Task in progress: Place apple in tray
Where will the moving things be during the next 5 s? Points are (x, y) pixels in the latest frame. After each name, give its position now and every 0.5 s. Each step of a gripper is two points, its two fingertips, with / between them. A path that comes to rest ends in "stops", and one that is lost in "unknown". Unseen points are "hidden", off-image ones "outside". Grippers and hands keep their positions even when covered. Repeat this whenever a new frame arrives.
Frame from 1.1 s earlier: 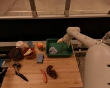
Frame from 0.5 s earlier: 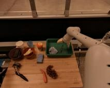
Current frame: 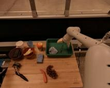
robot's right gripper: (58, 43)/(67, 46) (58, 43)/(67, 46) (58, 43)/(67, 46) (54, 40)/(64, 43) (44, 39)/(54, 39) (40, 40)/(49, 40) (42, 42)/(51, 41) (39, 42)/(48, 42) (36, 42)/(45, 41) (34, 43)/(43, 42) (34, 45)/(43, 43)

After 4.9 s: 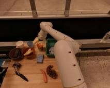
red-yellow apple: (40, 45) (40, 45) (39, 45) (38, 45) (40, 42) (47, 39) (57, 40) (62, 41) (58, 43) (56, 43) (57, 43)
robot's right gripper: (34, 44)/(43, 43) (34, 45)/(43, 44) (35, 45)/(41, 45) (38, 45)/(39, 45) (40, 41)/(40, 41) (47, 39)/(48, 39) (59, 40)/(59, 40) (62, 42)/(65, 42) (56, 43)/(61, 44) (53, 43)/(59, 45) (52, 42)/(59, 44)

